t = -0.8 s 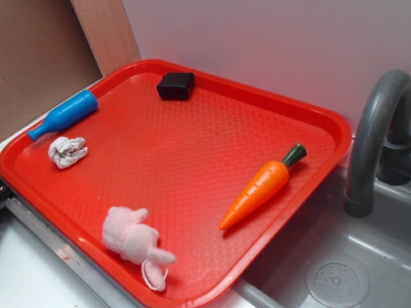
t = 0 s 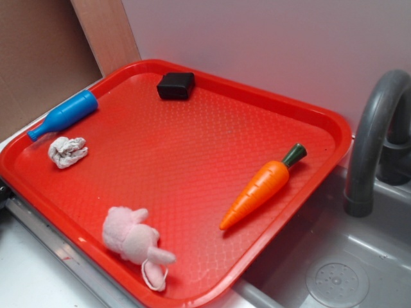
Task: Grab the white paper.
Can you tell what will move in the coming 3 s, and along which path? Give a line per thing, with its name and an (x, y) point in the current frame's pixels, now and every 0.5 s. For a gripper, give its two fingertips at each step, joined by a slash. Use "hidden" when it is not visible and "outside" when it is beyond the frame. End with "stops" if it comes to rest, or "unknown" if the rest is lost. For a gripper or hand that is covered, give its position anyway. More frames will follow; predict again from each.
crumpled white paper: (67, 152) (67, 152) (67, 152) (71, 139) (76, 118) (82, 97) (85, 84)
black robot gripper: outside outside (39, 137)/(20, 111) (63, 140)/(45, 117) (75, 125)/(59, 106) (87, 110)/(73, 96) (94, 101)/(81, 89)

